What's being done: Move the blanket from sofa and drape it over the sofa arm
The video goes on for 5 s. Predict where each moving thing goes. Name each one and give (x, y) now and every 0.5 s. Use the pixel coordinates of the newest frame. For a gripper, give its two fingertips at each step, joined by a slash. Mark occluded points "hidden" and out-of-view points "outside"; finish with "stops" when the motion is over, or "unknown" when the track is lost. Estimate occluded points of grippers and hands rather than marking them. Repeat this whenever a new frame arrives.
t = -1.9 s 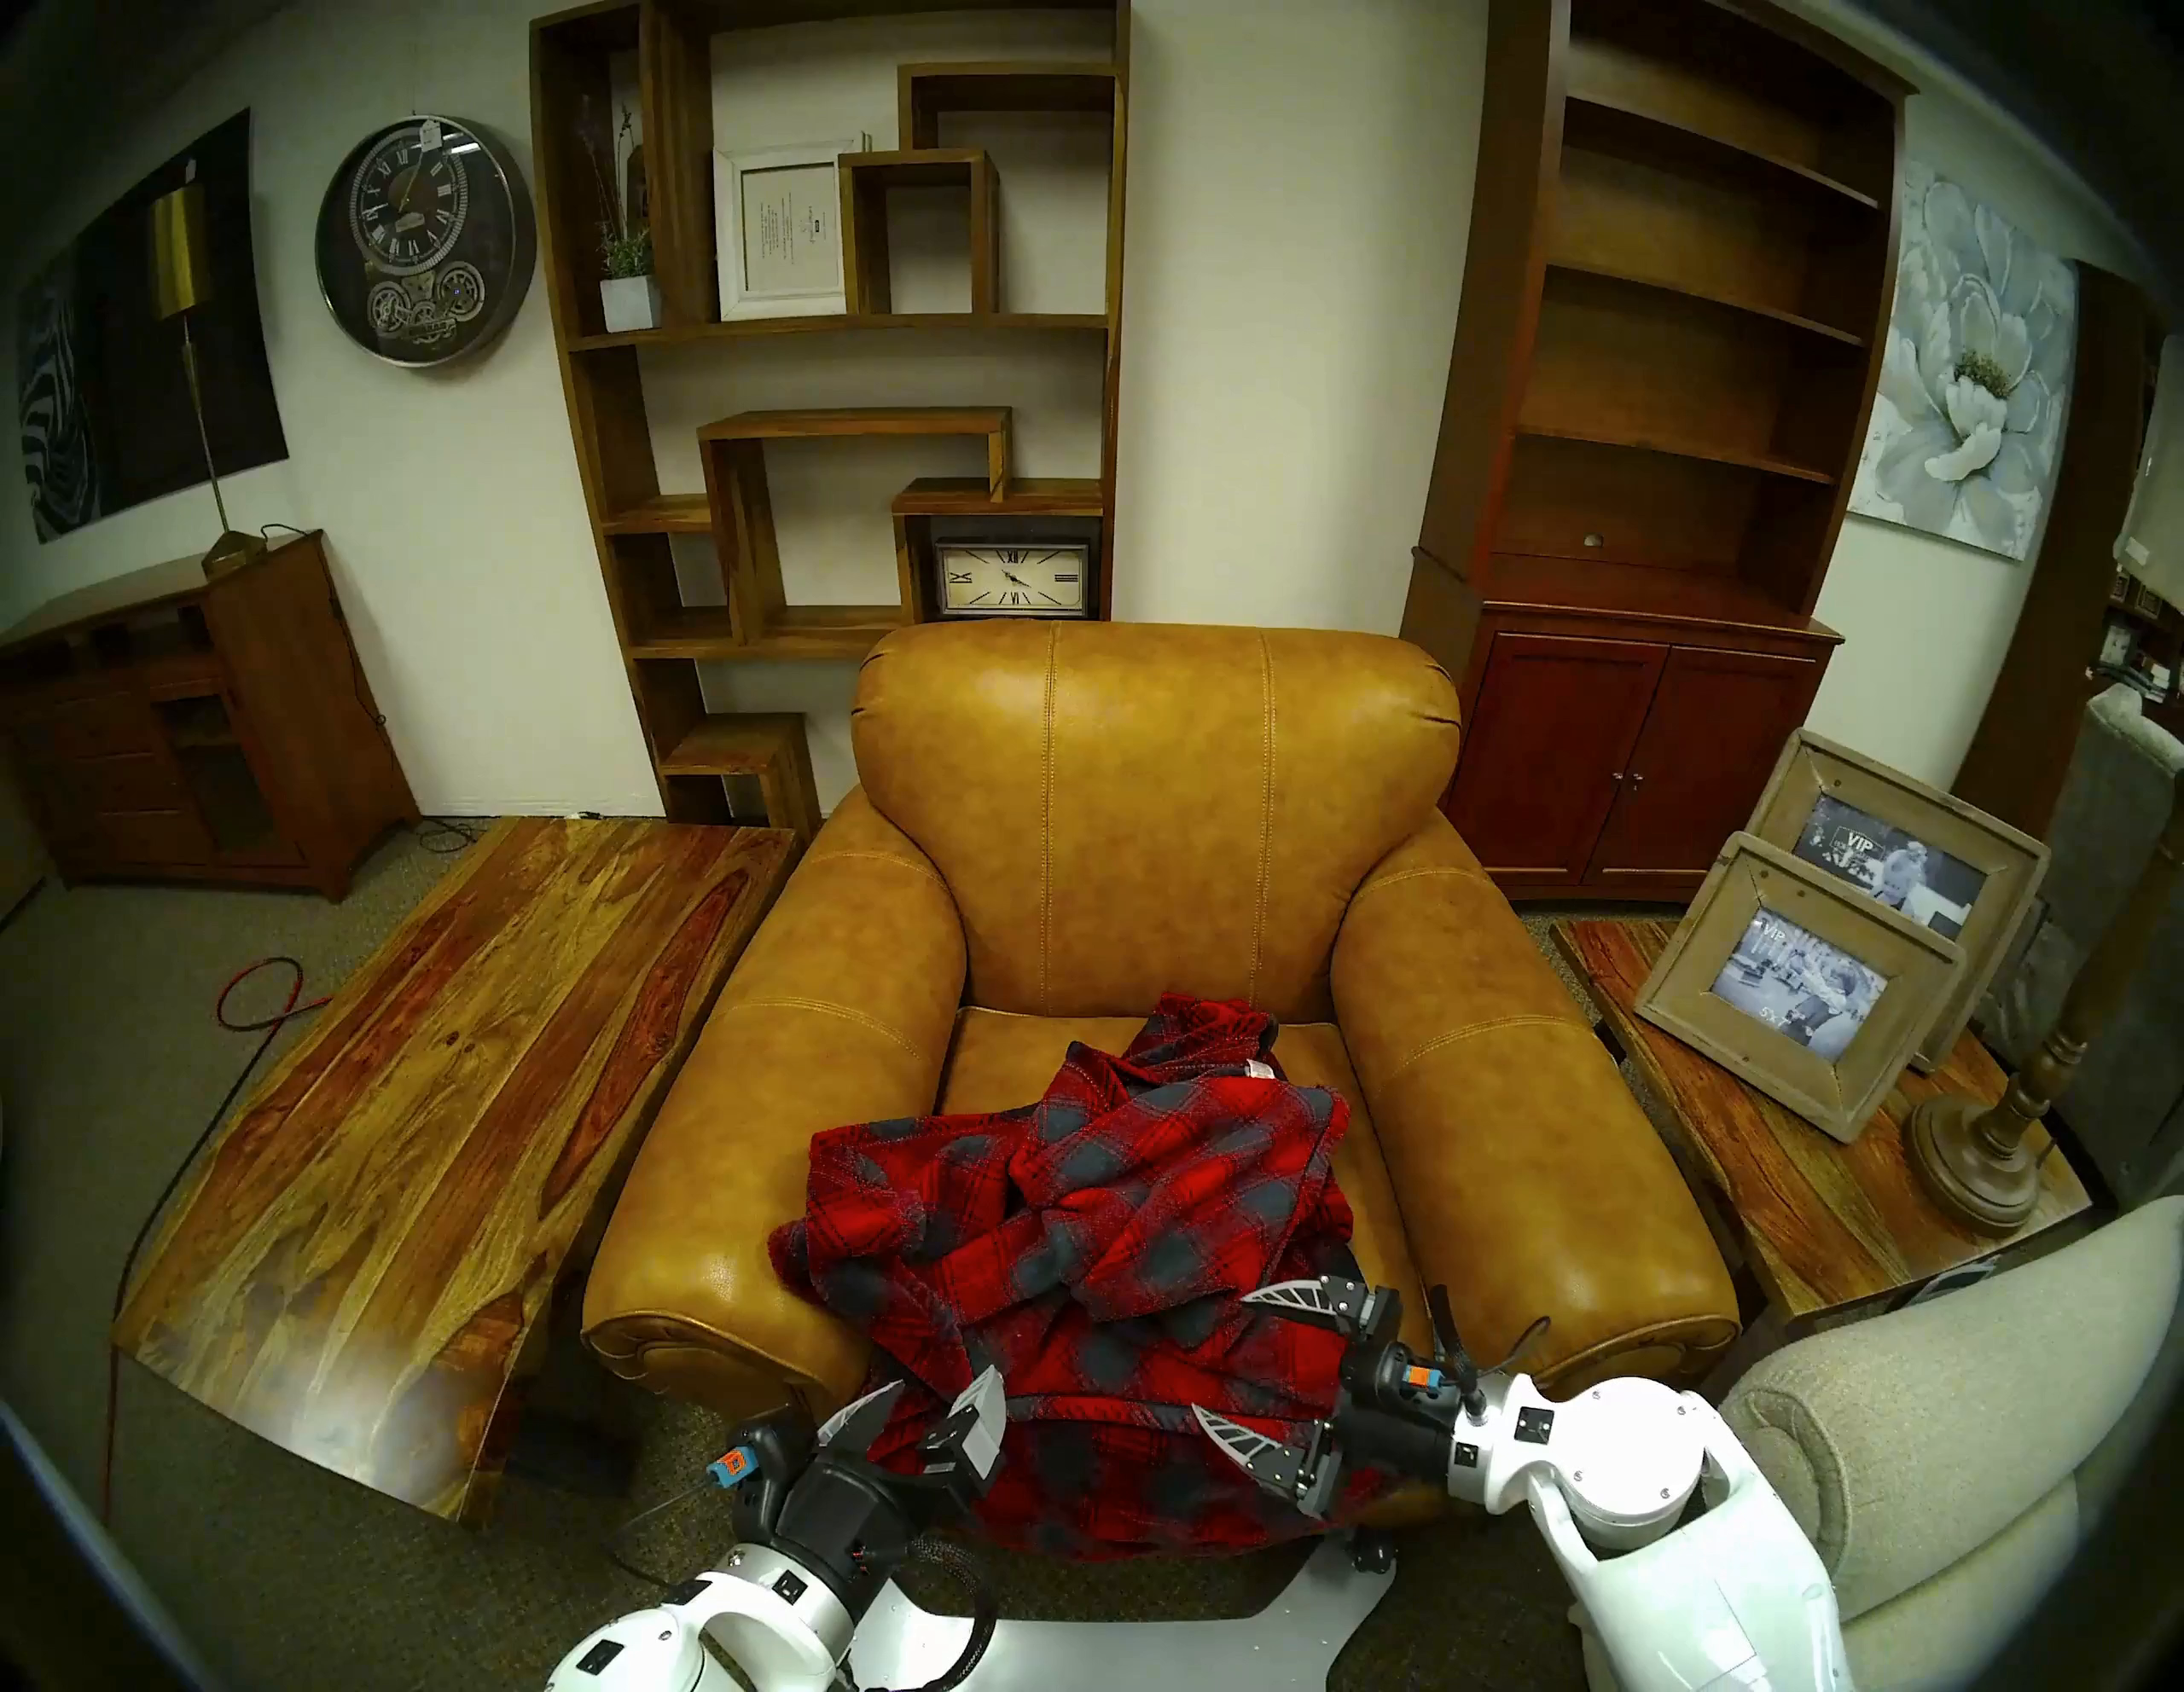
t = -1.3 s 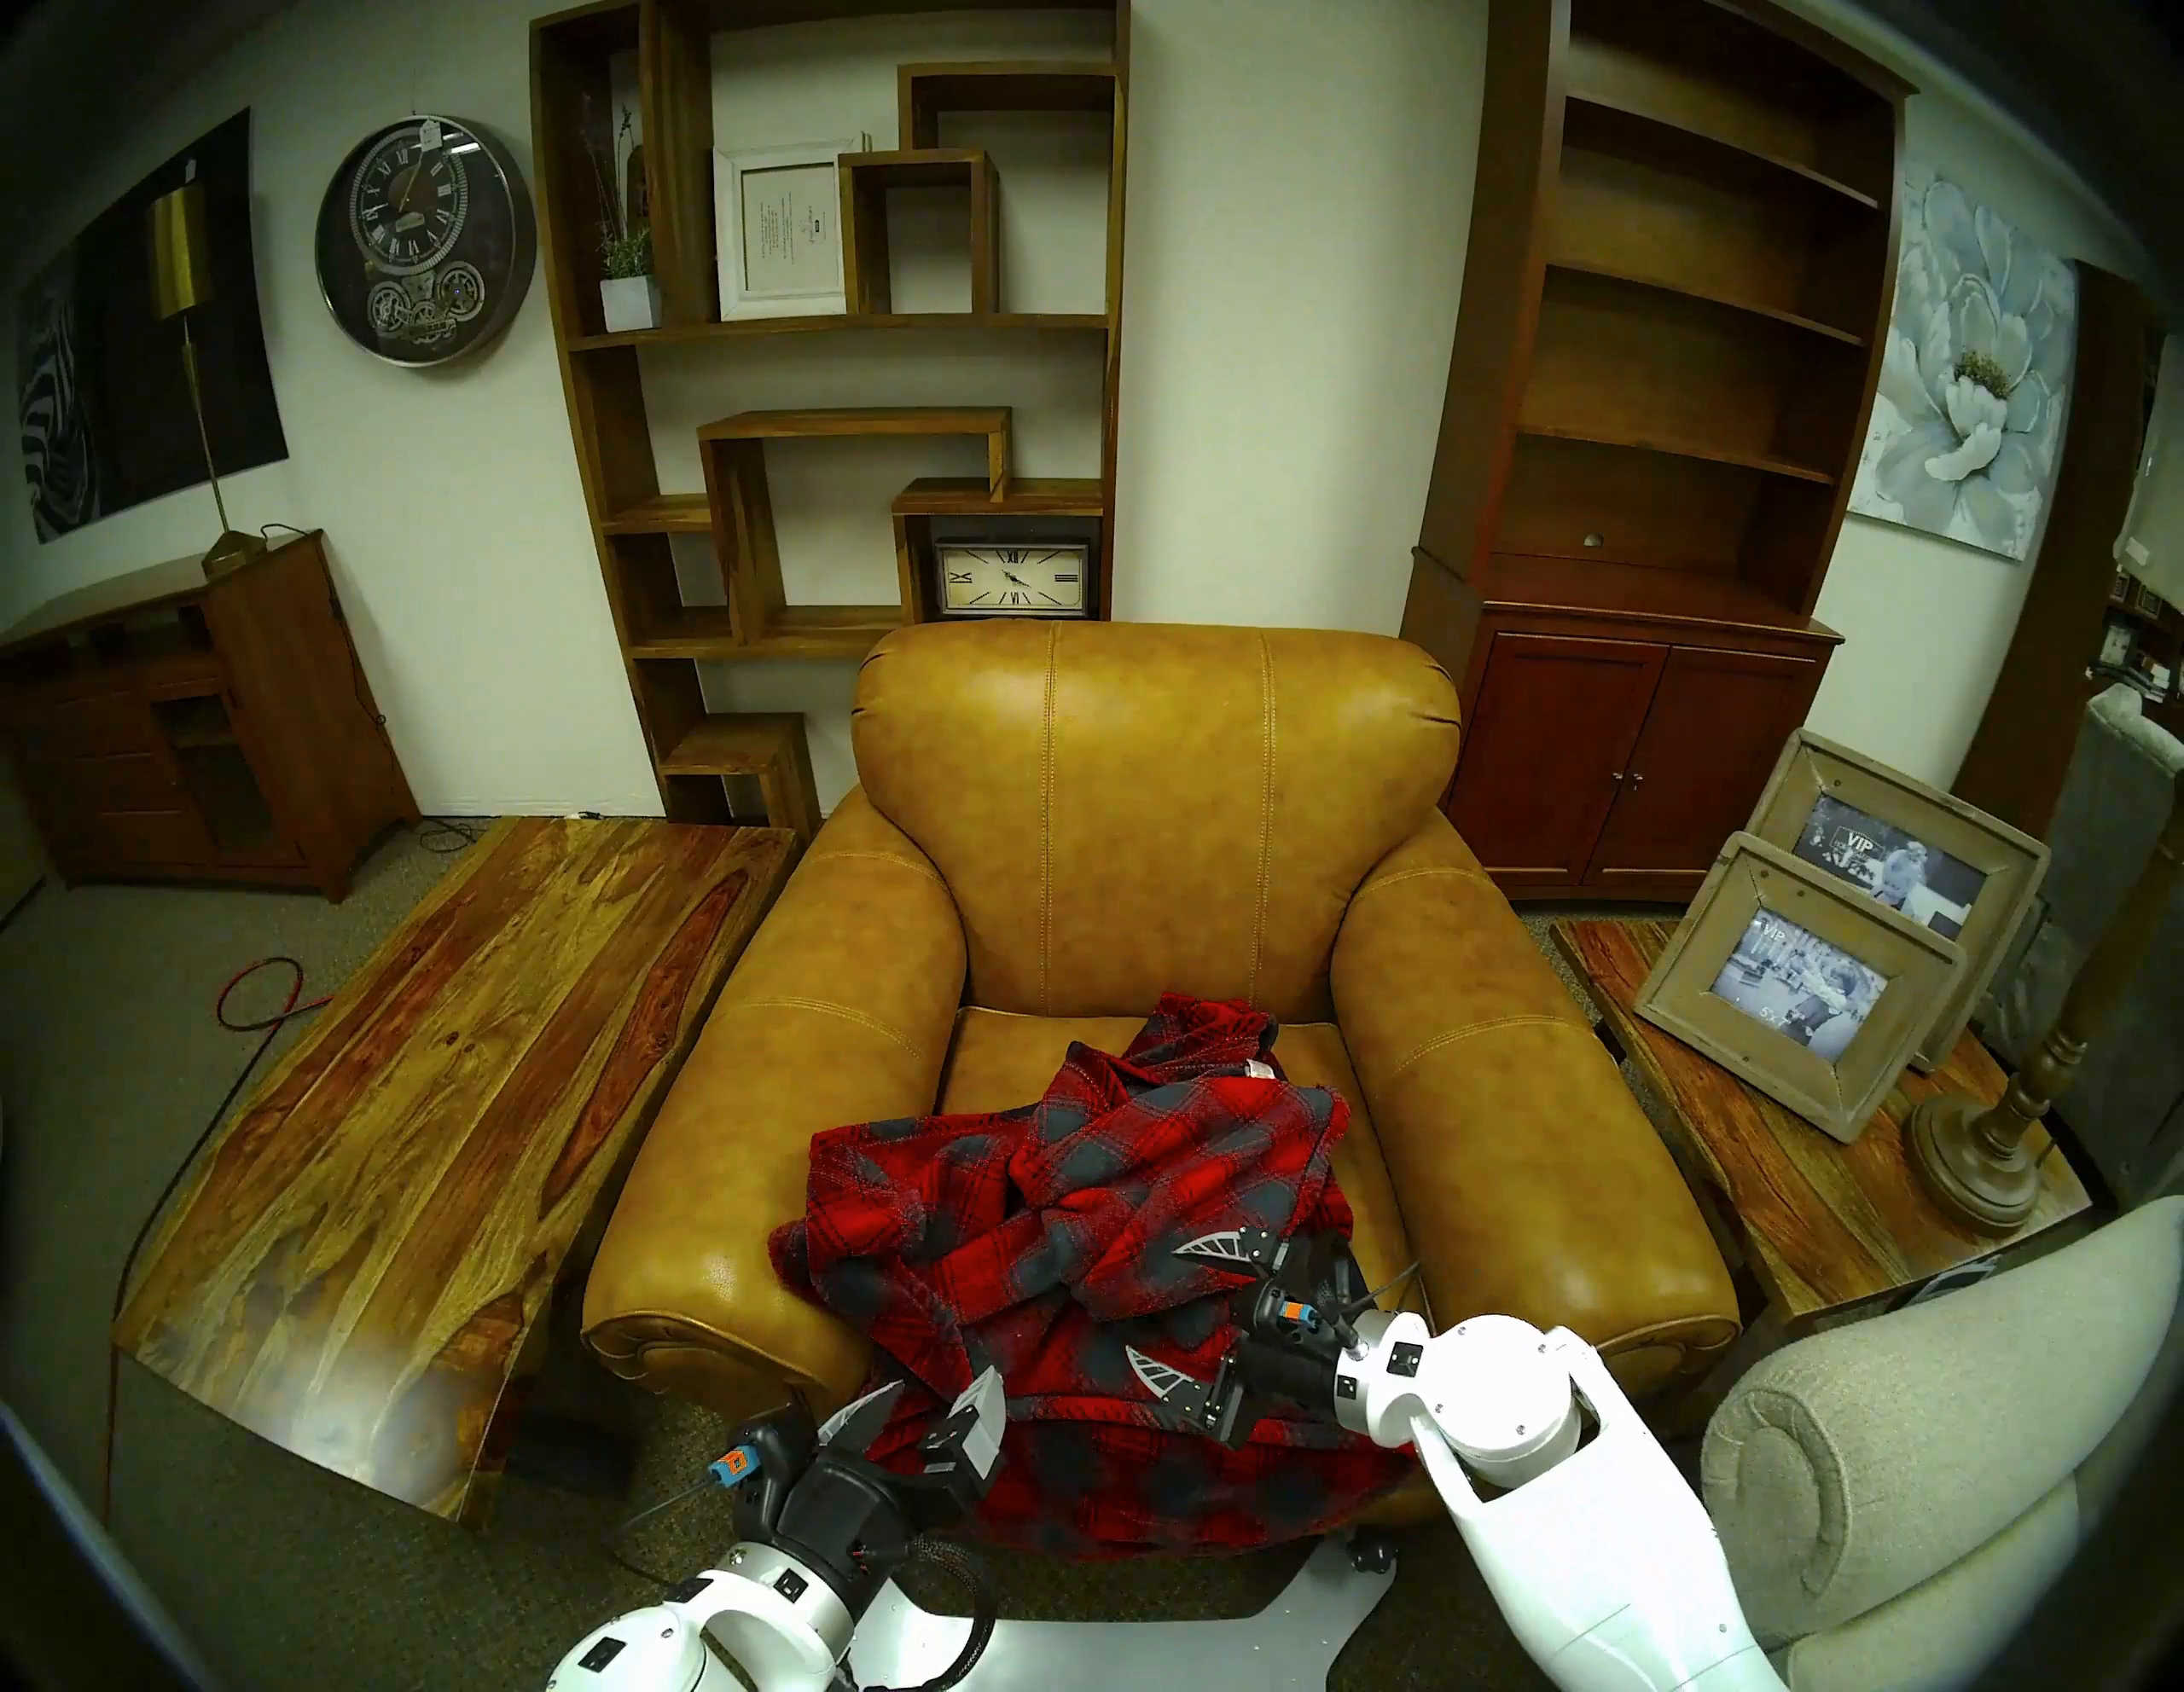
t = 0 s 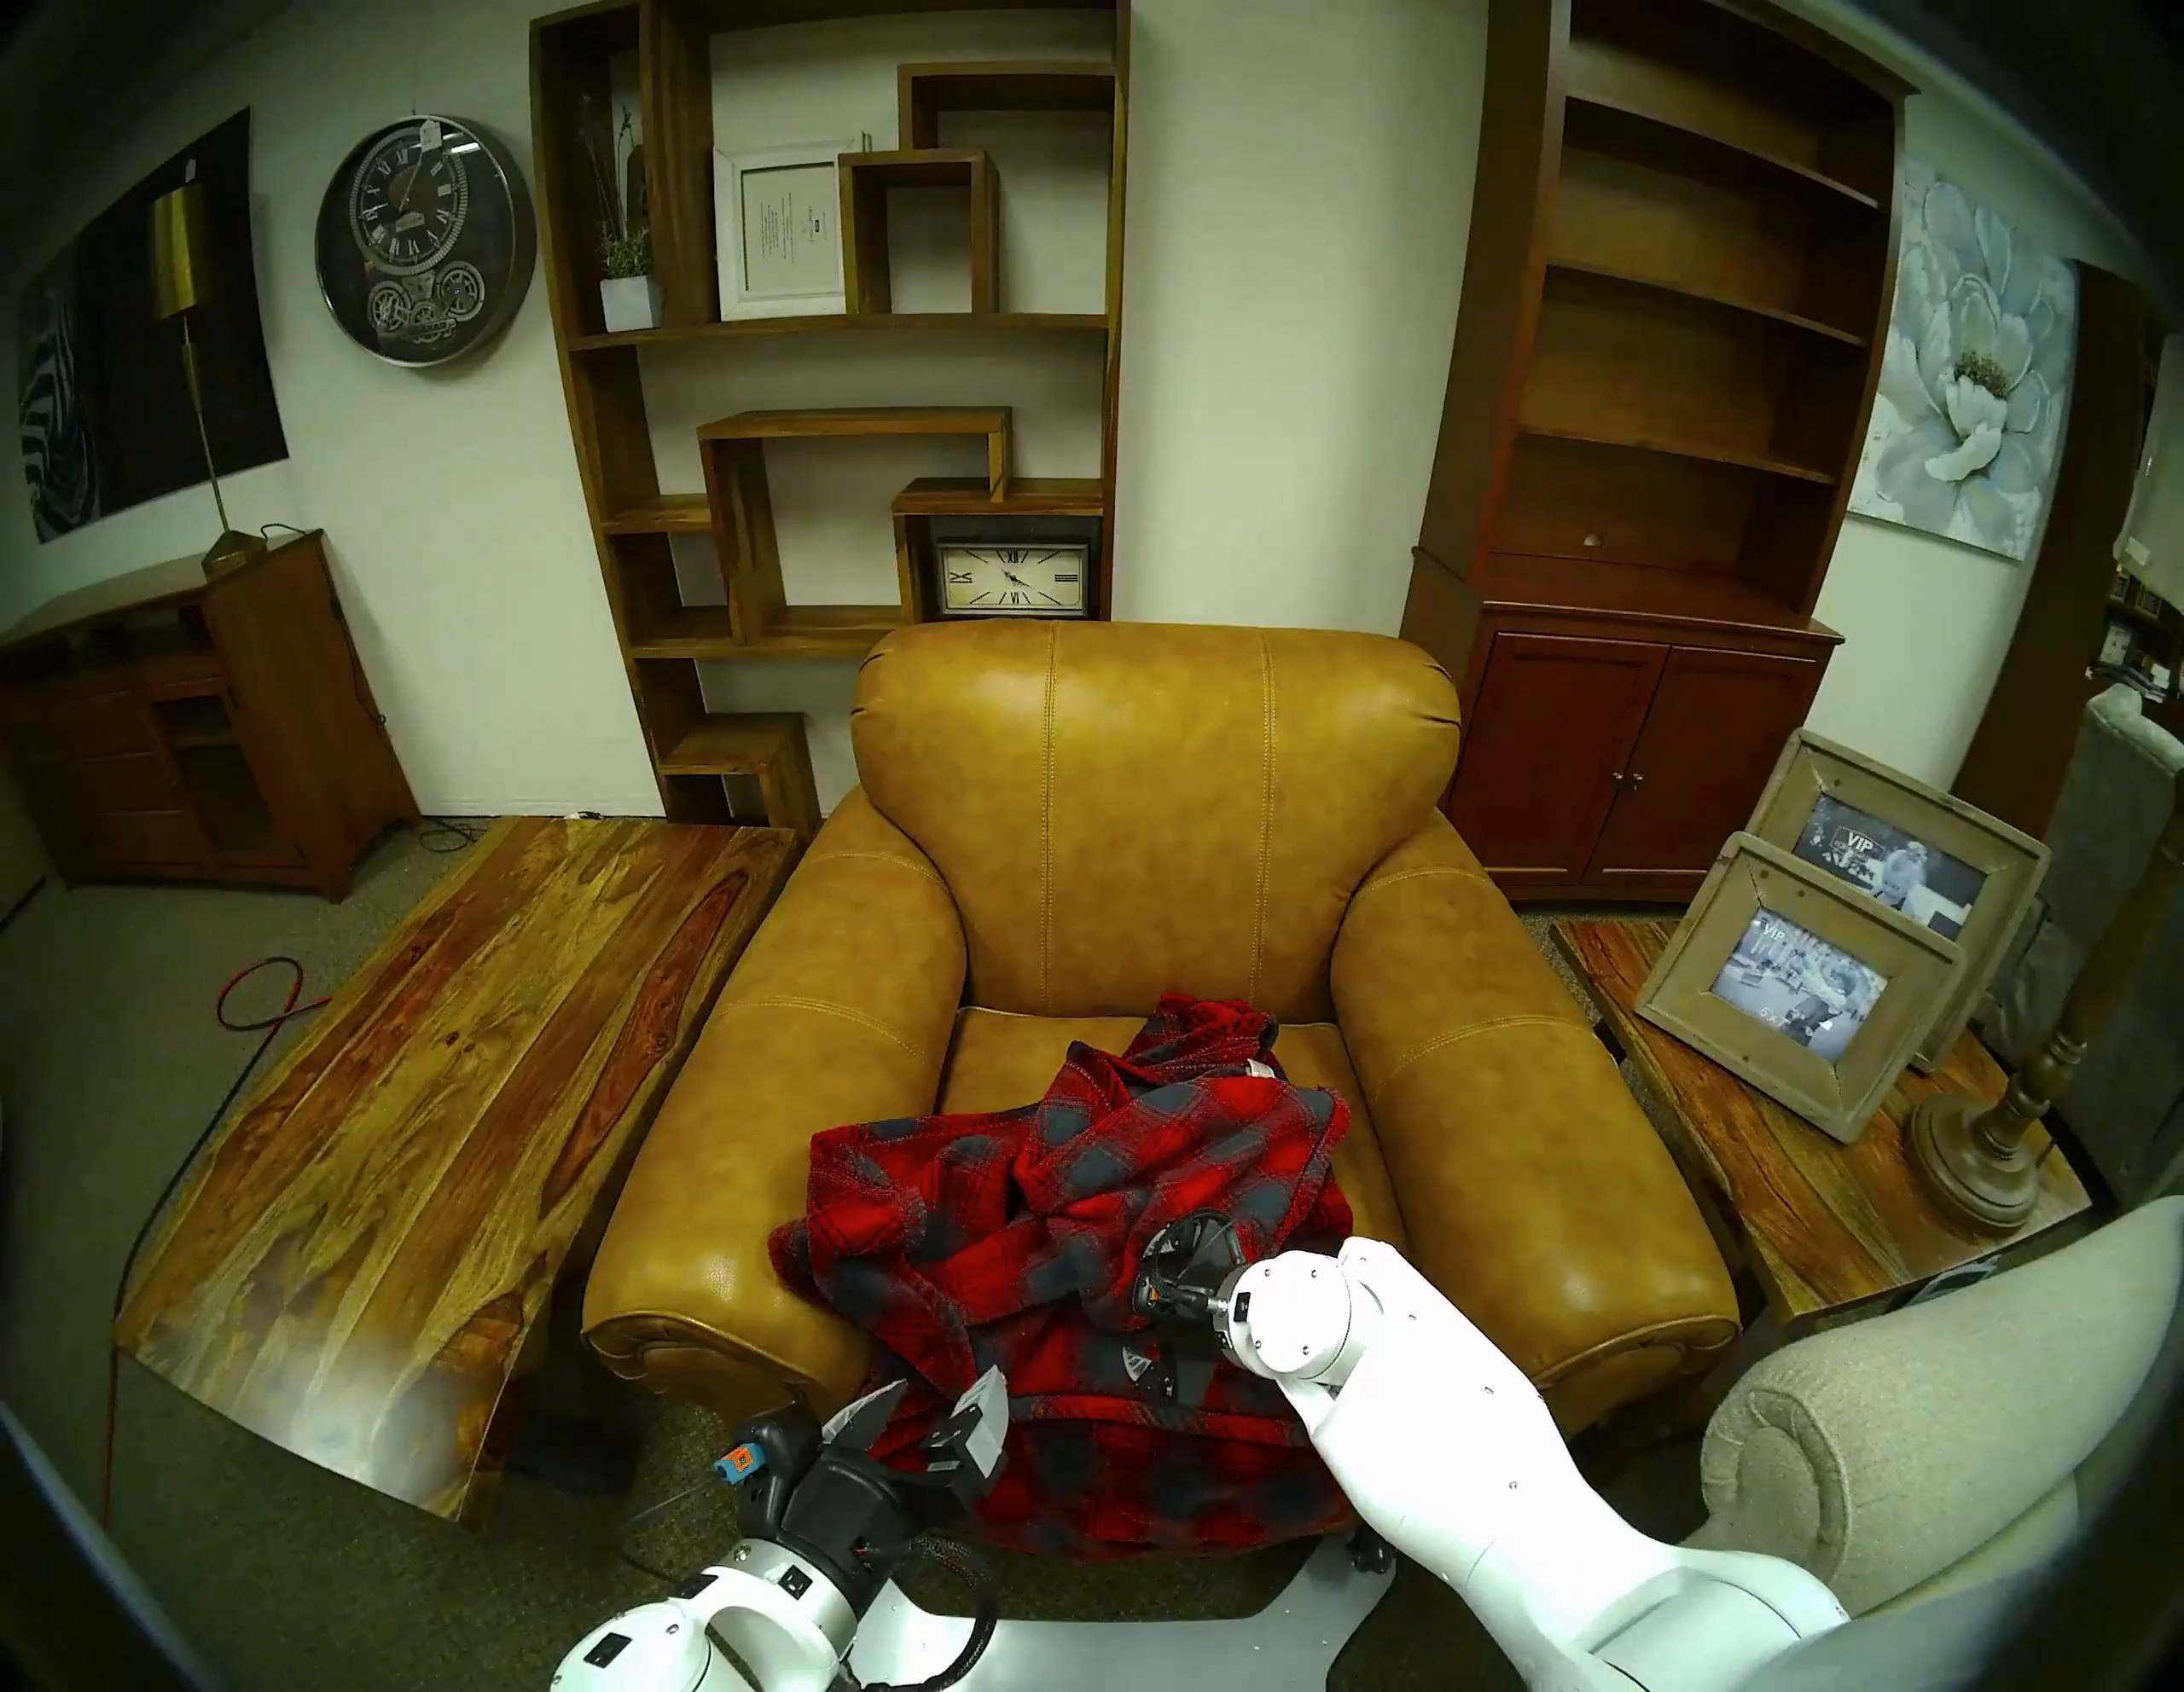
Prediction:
red and black plaid blanket: (1095, 1276) (1106, 1279) (1181, 1276) (1228, 1252) (1330, 1243) (1443, 1235) (1481, 1243) (1470, 1262) stops
robot's right gripper: (1142, 1260)/(1125, 1348) (1166, 1305)/(1166, 1320) (1297, 1126)/(1297, 1131) (1485, 976)/(1484, 981) (1655, 949)/(1654, 954) (1812, 956)/(1812, 962) (1854, 1057)/(1855, 1062) (1791, 936)/(1788, 1026) (1585, 903)/(1585, 991) (1376, 1075)/(1398, 1161) (1206, 1194)/(1249, 1275)

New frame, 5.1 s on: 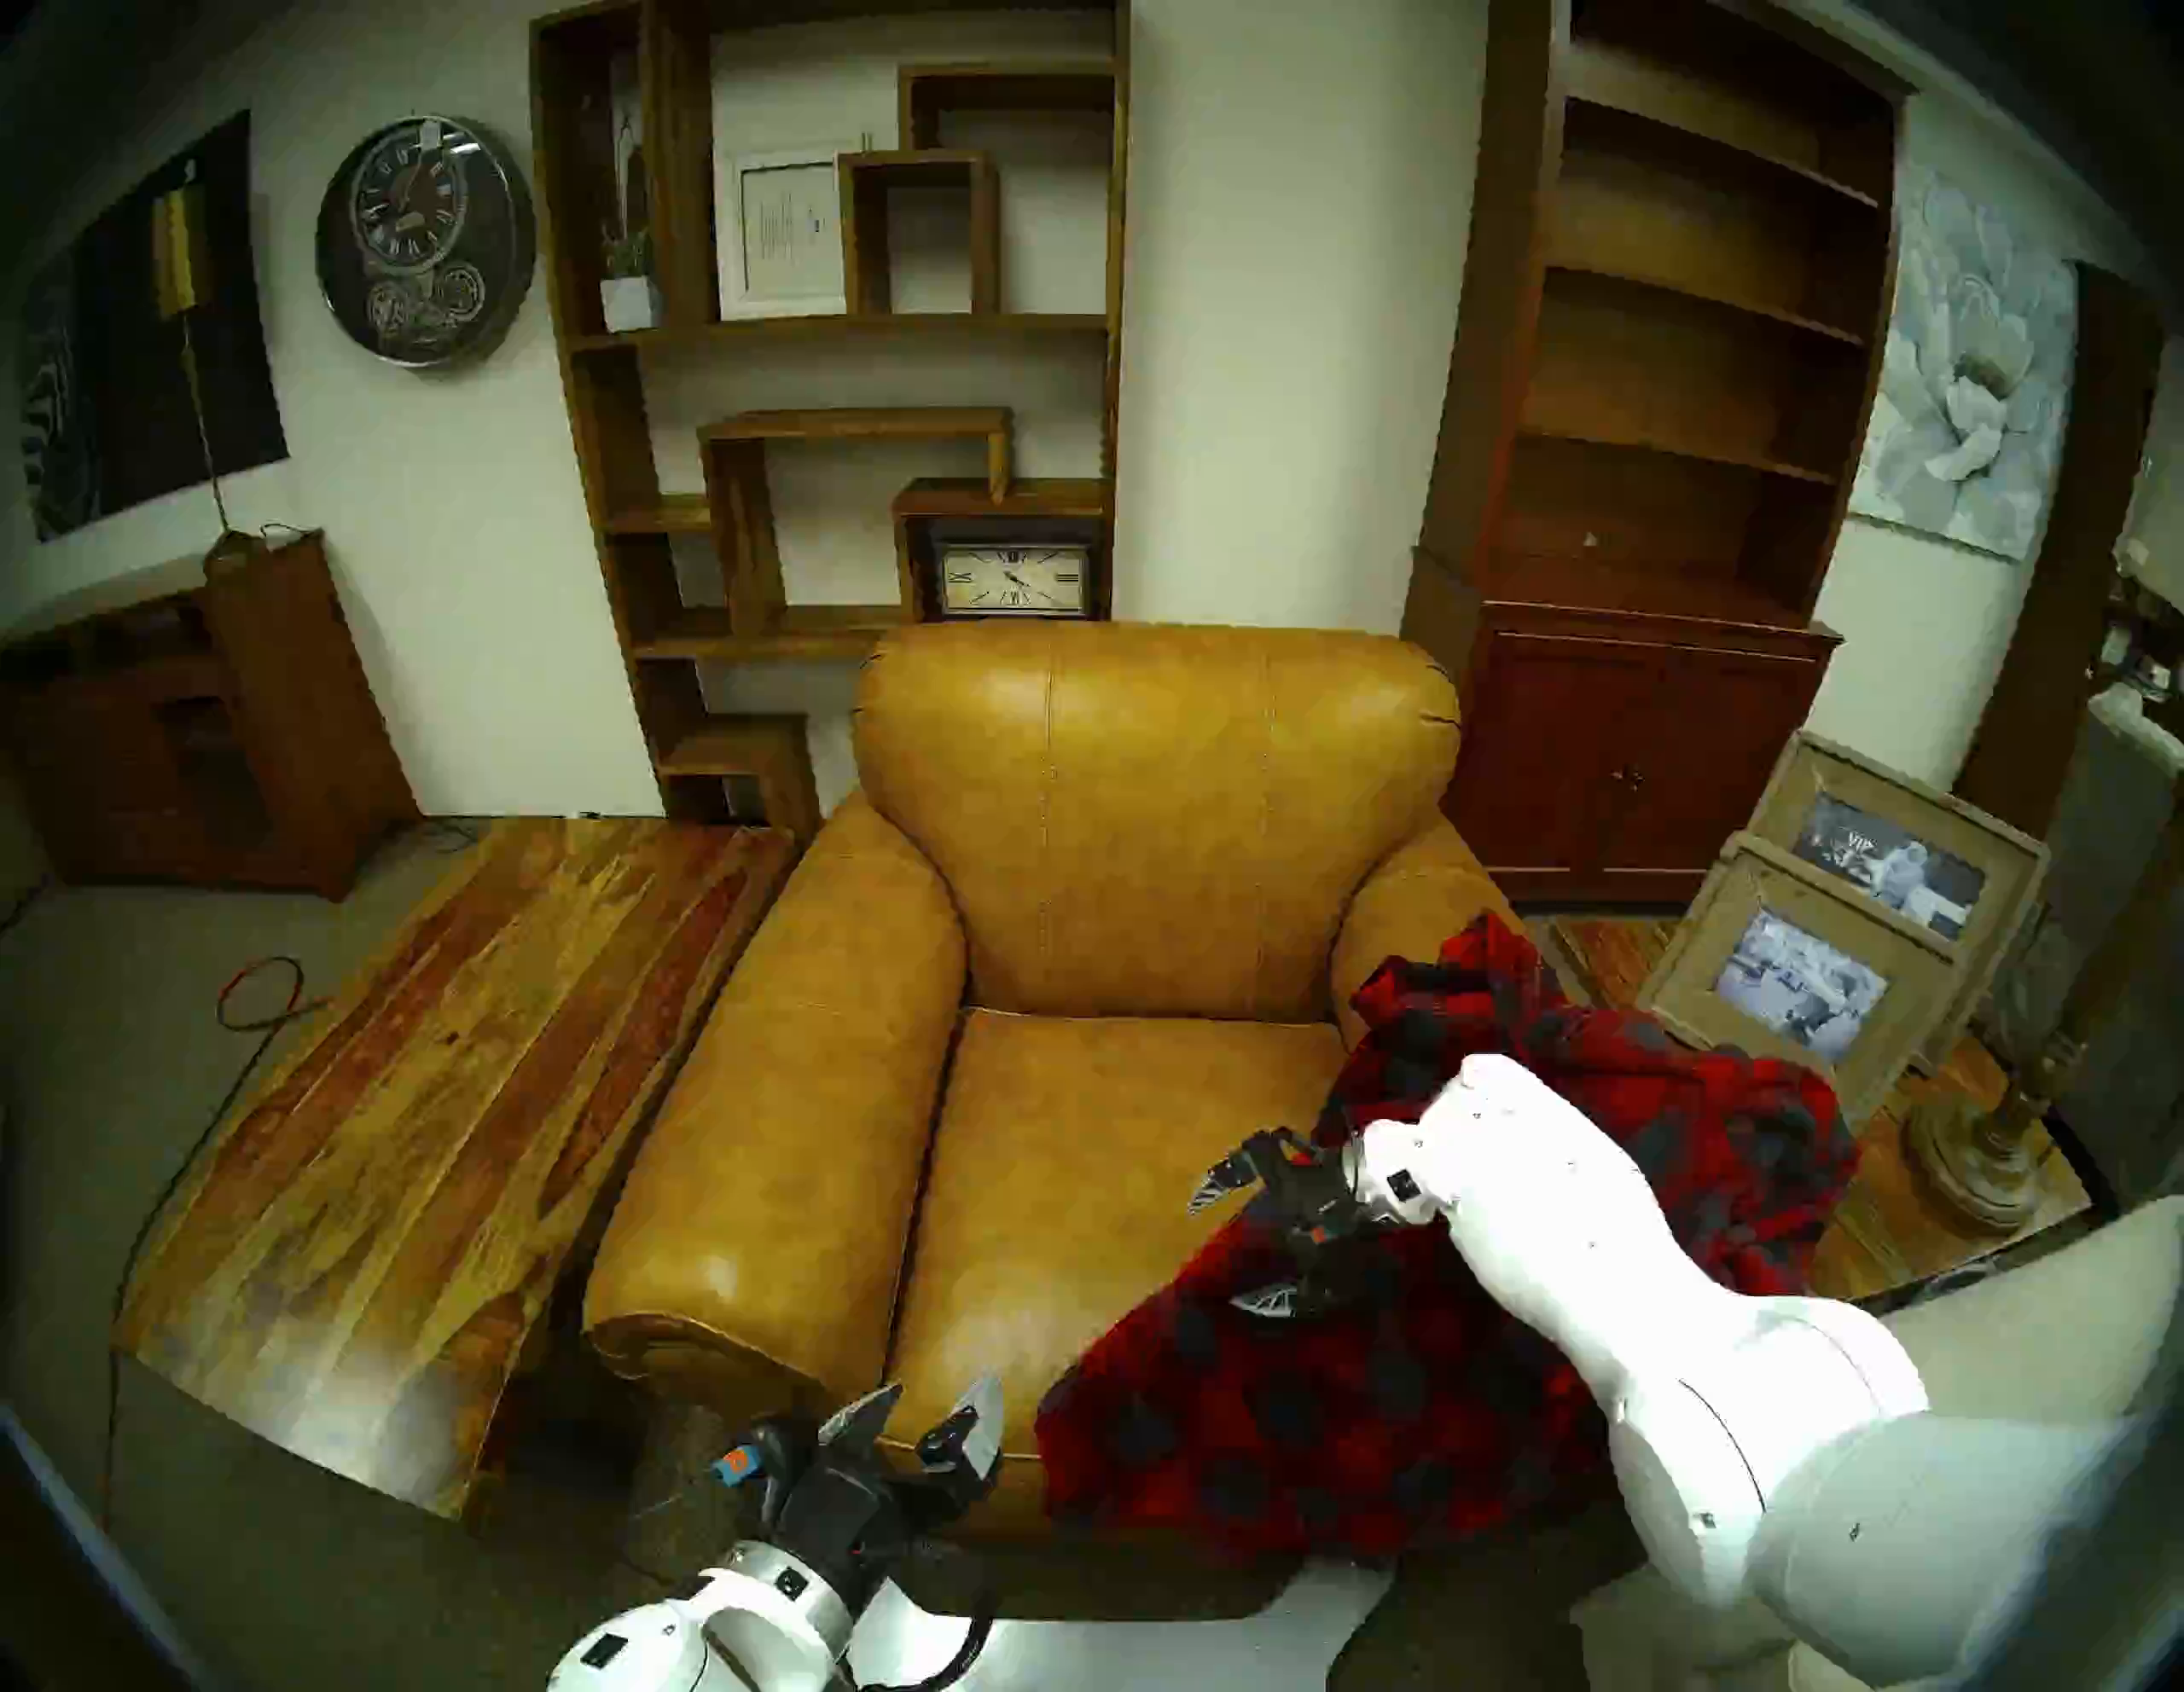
red and black plaid blanket: (1467, 1266) (1467, 1266) (1467, 1266) (1467, 1266) (1467, 1268) (1467, 1267) (1476, 1248) (1495, 1214) (1534, 1178) (1555, 1178) (1536, 1202)
robot's right gripper: (1186, 1217)/(1233, 1297) (1201, 1319)/(1267, 1384) (1147, 1301)/(1214, 1366) (1175, 1358)/(1245, 1424) (1183, 1349)/(1242, 1421) (1175, 1349)/(1198, 1387) (1254, 1203)/(1256, 1209) (1420, 1023)/(1422, 1028) (1618, 897)/(1619, 902) (1648, 973)/(1664, 1007) (1566, 817)/(1573, 906)

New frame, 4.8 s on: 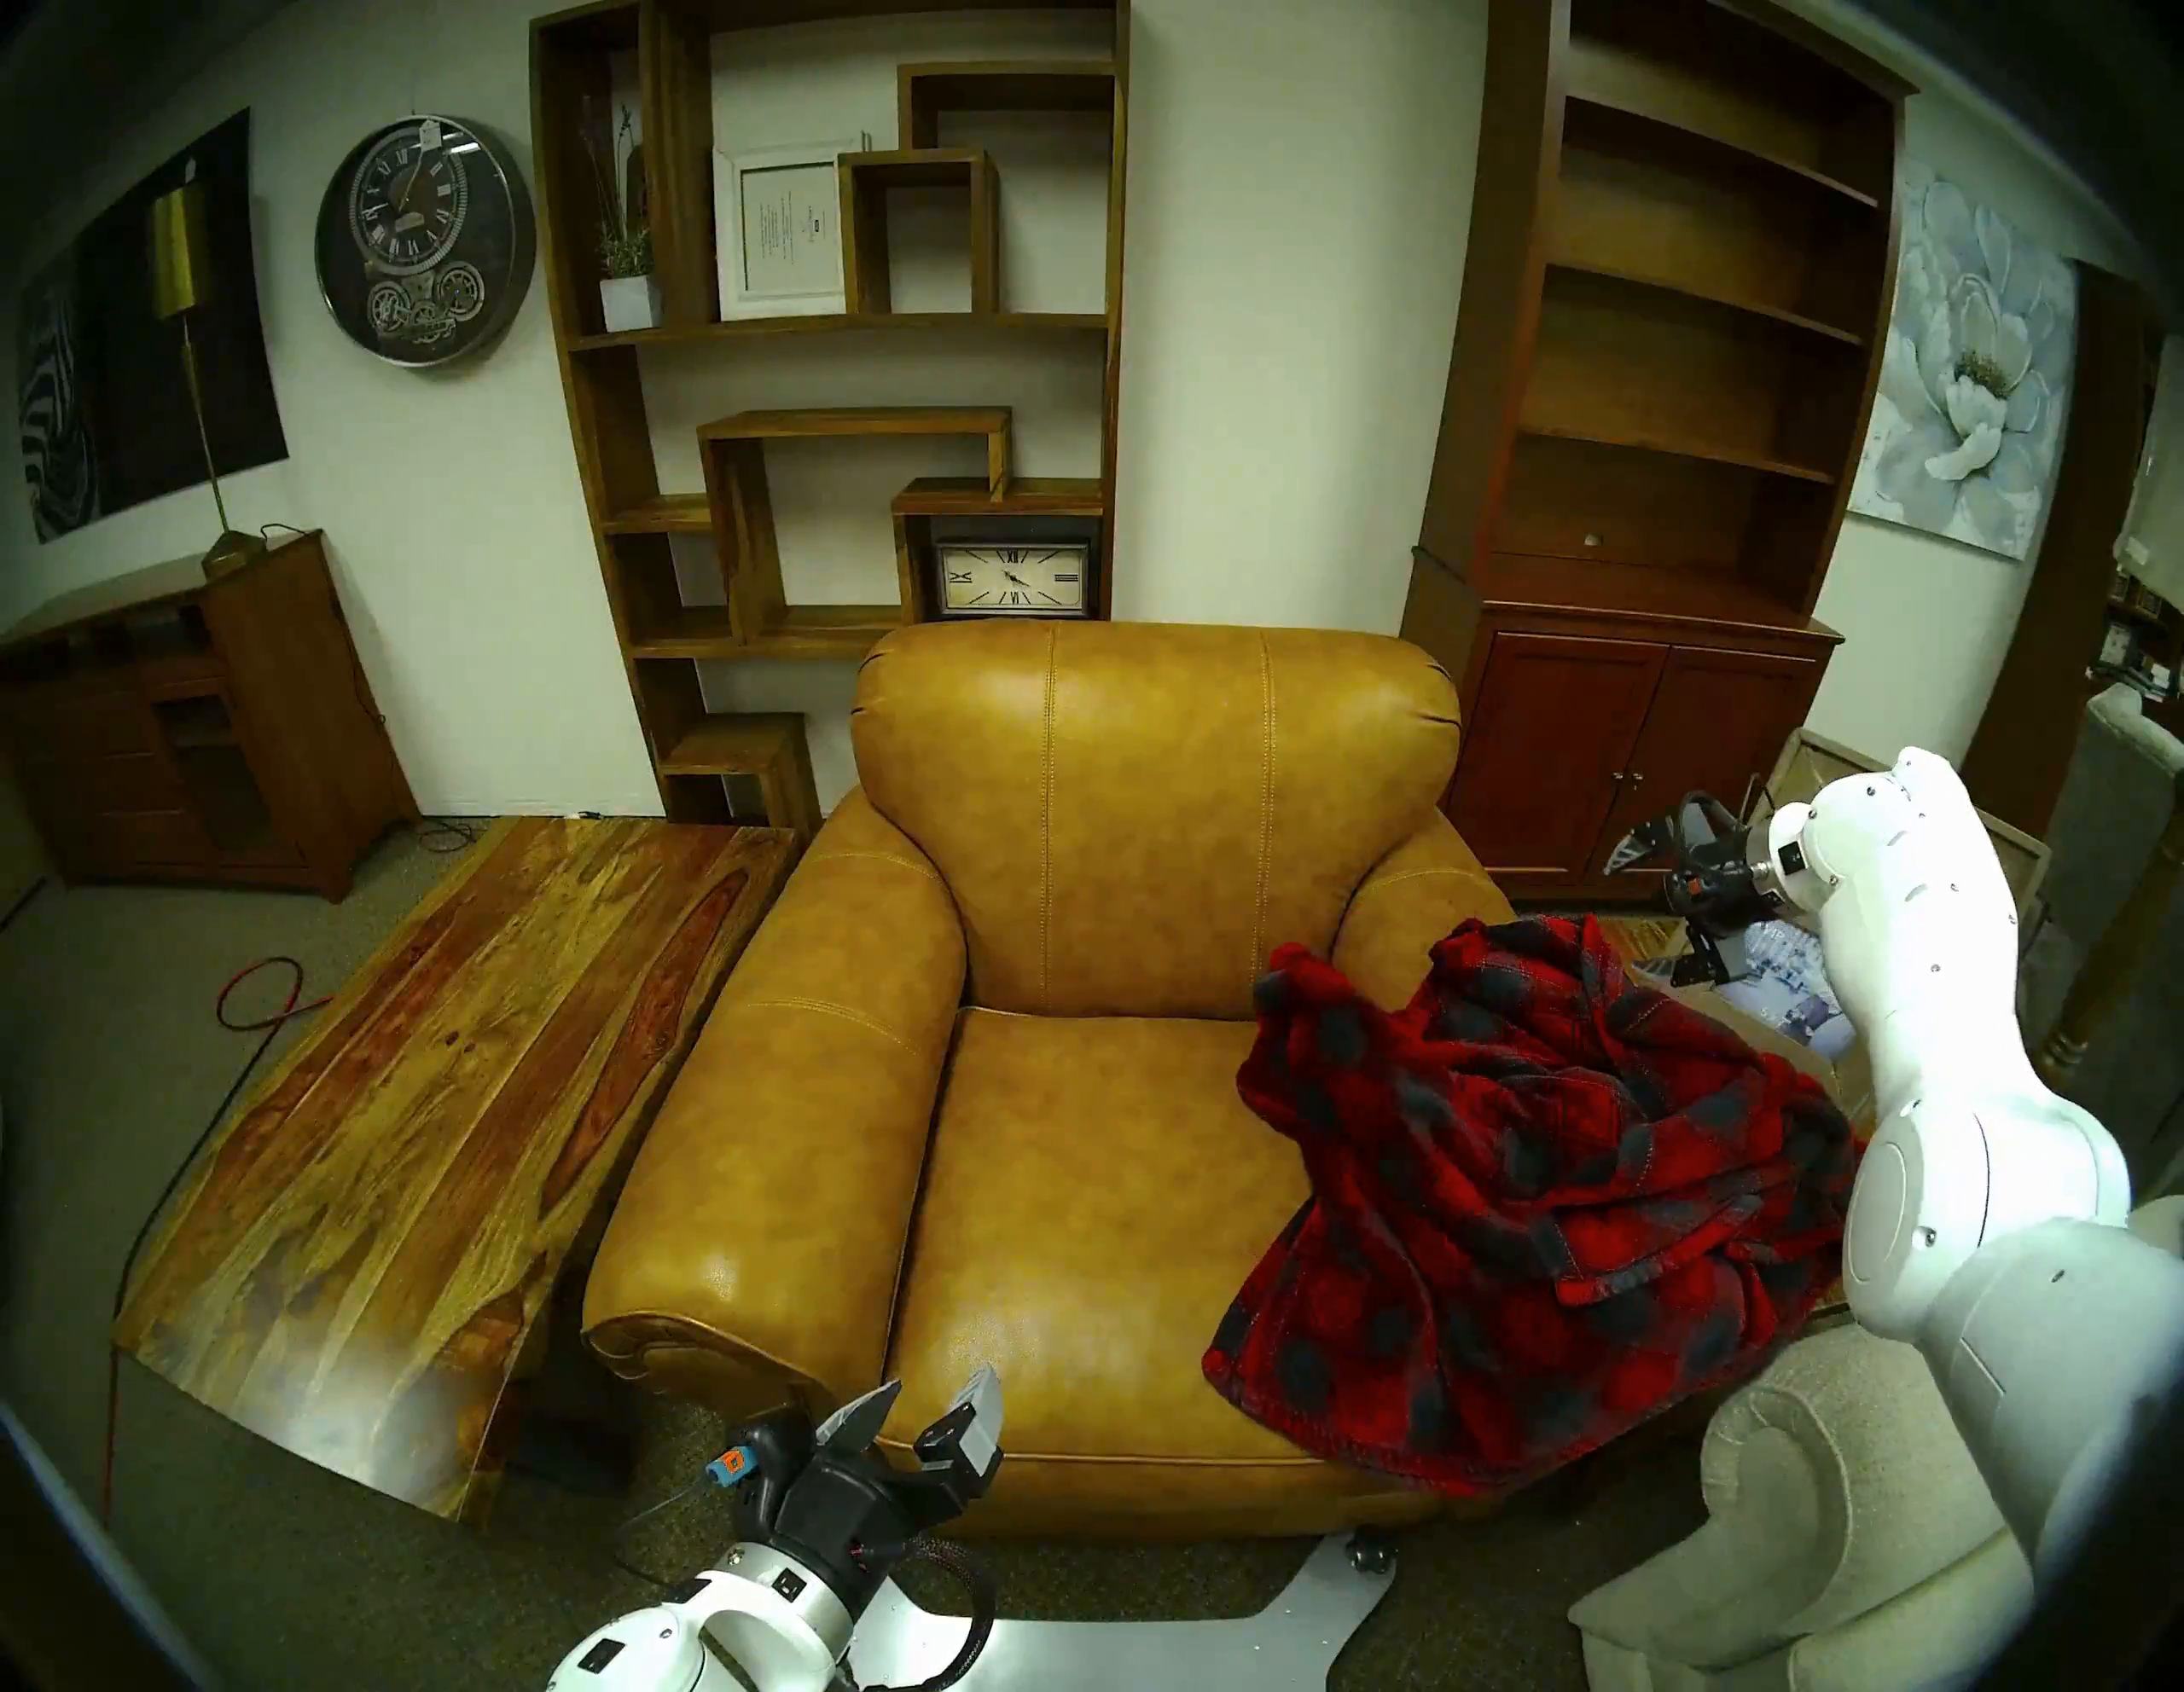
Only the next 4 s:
robot's right gripper: (1608, 872)/(1630, 957) (1472, 848)/(1461, 934) (1310, 975)/(1278, 1049) (1245, 933)/(1188, 985) (1258, 913)/(1192, 940) (1279, 943)/(1216, 955) (1269, 1031)/(1211, 1030) (1257, 1153)/(1204, 1148) (1334, 1216)/(1276, 1209)

